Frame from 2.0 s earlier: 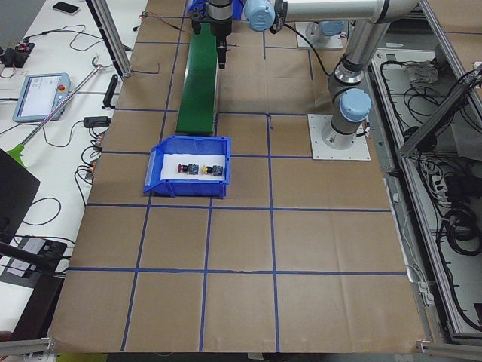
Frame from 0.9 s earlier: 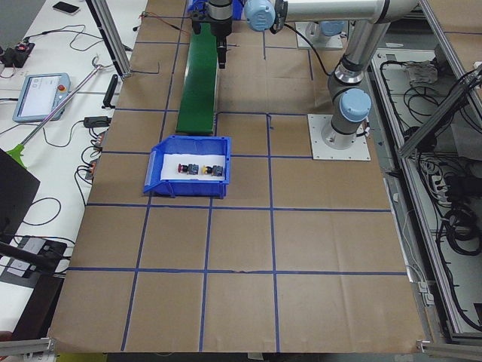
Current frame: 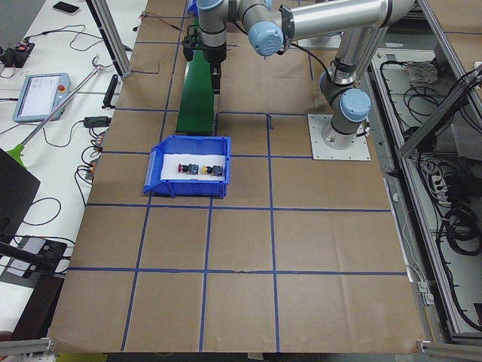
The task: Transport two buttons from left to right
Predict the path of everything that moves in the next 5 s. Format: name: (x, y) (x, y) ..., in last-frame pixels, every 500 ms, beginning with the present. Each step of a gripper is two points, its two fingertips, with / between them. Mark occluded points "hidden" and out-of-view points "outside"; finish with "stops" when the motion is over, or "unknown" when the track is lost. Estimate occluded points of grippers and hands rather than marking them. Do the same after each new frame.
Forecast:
yellow push button: (212, 170) (212, 170) (212, 170) (212, 170) (212, 170) (212, 170) (212, 170) (211, 166) (210, 162) (207, 144) (203, 120)
robot's left gripper: (217, 94)/(217, 76) (223, 139)/(222, 118) (220, 154)/(219, 134) (214, 162)/(214, 143) (210, 170)/(211, 151) (211, 176)/(212, 158) (214, 179)/(215, 160) (215, 176)/(215, 166) (213, 170)/(213, 162) (214, 150)/(214, 141) (211, 132)/(211, 123)

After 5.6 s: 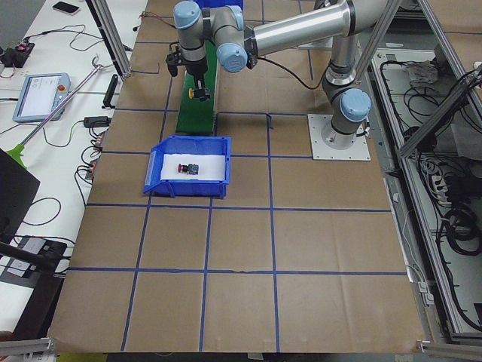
yellow push button: (199, 94) (198, 100) (198, 103) (199, 103) (199, 101) (200, 97) (200, 93) (200, 90) (201, 86) (201, 82) (202, 78)
robot's left gripper: (203, 101)/(202, 94) (202, 104)/(201, 97) (202, 111)/(201, 105) (200, 111)/(199, 99) (202, 93)/(200, 78) (202, 90)/(201, 75) (200, 116)/(199, 98) (199, 143)/(199, 124) (188, 162)/(189, 143) (185, 174)/(187, 156) (186, 179)/(187, 162)

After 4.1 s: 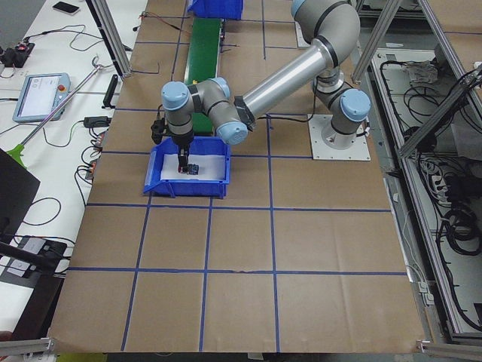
yellow push button: (201, 84) (202, 81) (202, 77) (202, 74) (203, 72) hidden hidden hidden hidden hidden hidden
red push button: (188, 169) (188, 169) (188, 165) (187, 159) (187, 151) (191, 139) (194, 127) (196, 115) (199, 104) (201, 107) (202, 109)
robot's left gripper: (186, 167)/(188, 148) (185, 176)/(186, 158) (186, 178)/(187, 165) (184, 173)/(185, 165) (185, 155)/(186, 147) (190, 142)/(190, 133) (188, 129)/(189, 121) (191, 103)/(192, 96) (197, 102)/(197, 96) (200, 114)/(200, 107) (200, 116)/(200, 109)
robot's right gripper: outside outside outside outside outside outside outside outside outside (221, 1)/outside (219, 4)/outside

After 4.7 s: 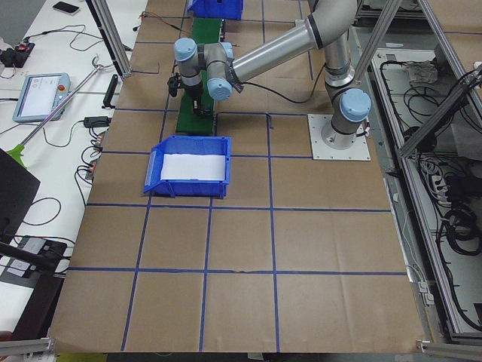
red push button: (202, 111) (202, 108) (202, 105) (202, 101) (203, 97) (203, 94) (204, 91) (204, 87) (205, 84) (205, 80) (206, 77)
robot's left gripper: (200, 115)/(200, 109) (197, 116)/(197, 104) (198, 103)/(198, 87) (218, 77)/(218, 61) (228, 68)/(228, 53) stops
robot's right gripper: (220, 3)/outside (219, 6)/outside (216, 12)/(217, 4) (207, 26)/(209, 18) (204, 35)/(206, 27) (207, 40)/(209, 33) (209, 42)/(210, 35) (205, 25)/(206, 20) outside outside outside

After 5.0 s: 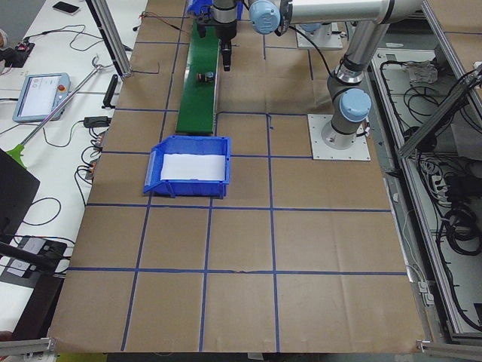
red push button: (206, 77) (206, 74) (206, 70) (206, 67) (207, 64) (207, 60) (207, 57) (208, 54) (208, 51) (208, 48) (208, 45)
robot's right gripper: outside outside (226, 5)/(226, 1) (226, 5)/(225, 0) (225, 3)/outside outside outside outside (211, 4)/outside (210, 17)/(211, 12) (210, 25)/(211, 19)

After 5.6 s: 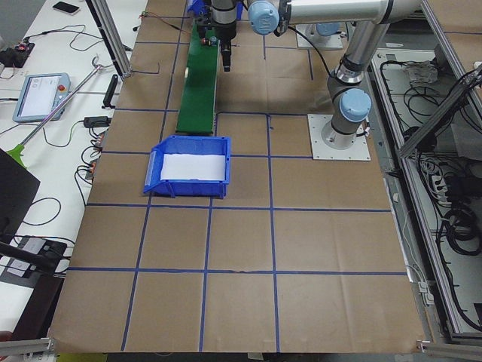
robot's right gripper: (210, 30)/(211, 24) (211, 35)/(213, 29) (213, 39)/(214, 33) (214, 39)/(214, 33) (209, 30)/(210, 26) outside outside outside outside (209, 3)/outside (208, 2)/outside

